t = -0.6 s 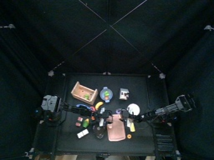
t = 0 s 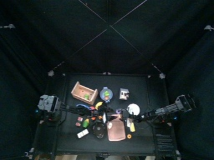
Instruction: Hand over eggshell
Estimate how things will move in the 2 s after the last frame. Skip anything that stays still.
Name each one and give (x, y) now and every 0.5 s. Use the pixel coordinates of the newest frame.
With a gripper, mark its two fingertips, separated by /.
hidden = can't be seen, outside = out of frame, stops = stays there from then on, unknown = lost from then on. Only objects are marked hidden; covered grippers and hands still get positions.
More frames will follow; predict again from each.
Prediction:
robot's left gripper: (115, 113)/(116, 120) (117, 115)/(119, 120) (118, 116)/(120, 120) (119, 116)/(120, 118) (117, 116)/(117, 118)

